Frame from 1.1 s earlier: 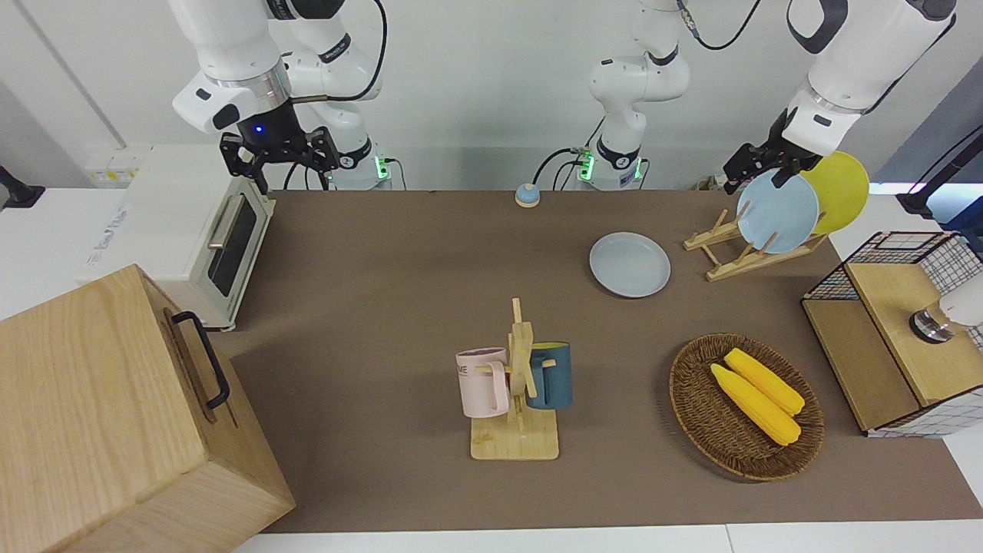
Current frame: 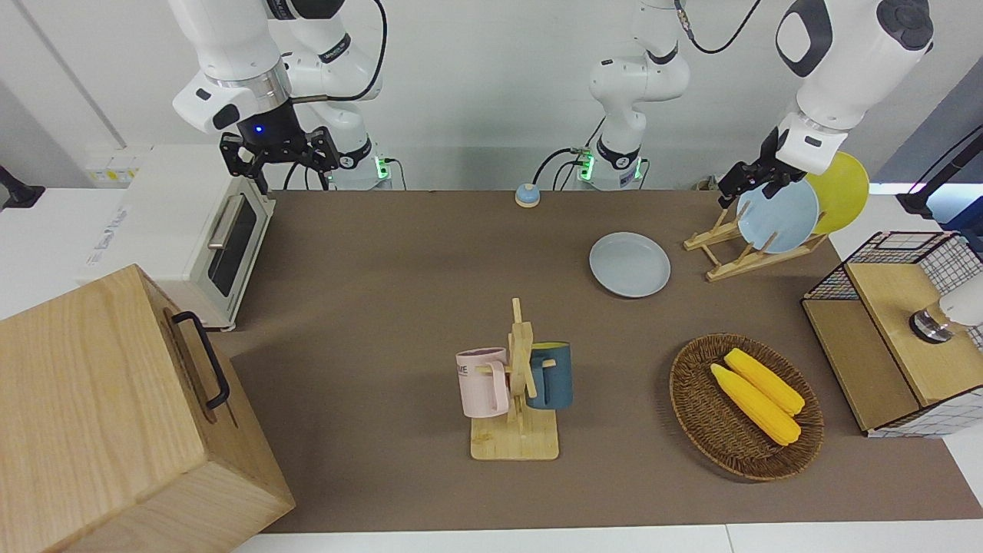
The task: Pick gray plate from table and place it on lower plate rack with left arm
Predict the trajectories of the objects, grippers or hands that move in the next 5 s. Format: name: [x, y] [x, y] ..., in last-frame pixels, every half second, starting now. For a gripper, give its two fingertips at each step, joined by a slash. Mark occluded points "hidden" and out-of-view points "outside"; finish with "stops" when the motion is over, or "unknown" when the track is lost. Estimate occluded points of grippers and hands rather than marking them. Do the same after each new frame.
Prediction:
gray plate: [630, 264] [630, 264] [630, 264] [630, 264] [630, 264] [630, 265] [630, 266] [631, 268] [639, 271] [659, 268] [693, 251]
robot's left gripper: [723, 205]/[764, 195] [693, 229]/[731, 221] [660, 250]/[693, 239] [649, 252]/[681, 242] [643, 258]/[673, 248] [649, 261]/[666, 255] [658, 258]/[661, 257] [660, 258]/[660, 258] [667, 260]/[667, 260] [691, 247]/[691, 247] [729, 220]/[729, 220]

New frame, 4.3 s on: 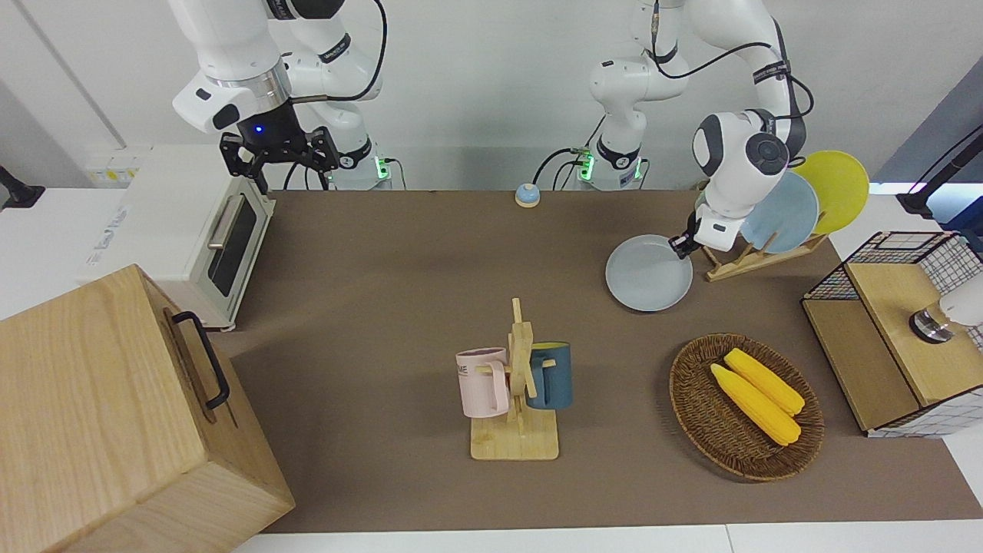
gray plate: [648, 273] [682, 256] [715, 239] [743, 224] [744, 217] [742, 220] [741, 219] [738, 223] [731, 230] stops
robot's left gripper: [680, 255]/[680, 255] [713, 232]/[714, 232] [752, 211]/[753, 211] [781, 198]/[782, 198] [778, 192]/[779, 192] [769, 200]/[770, 200] [771, 189]/[772, 189] [767, 191]/[768, 191] [760, 198]/[761, 198] [746, 206]/[754, 201] [722, 220]/[757, 196]

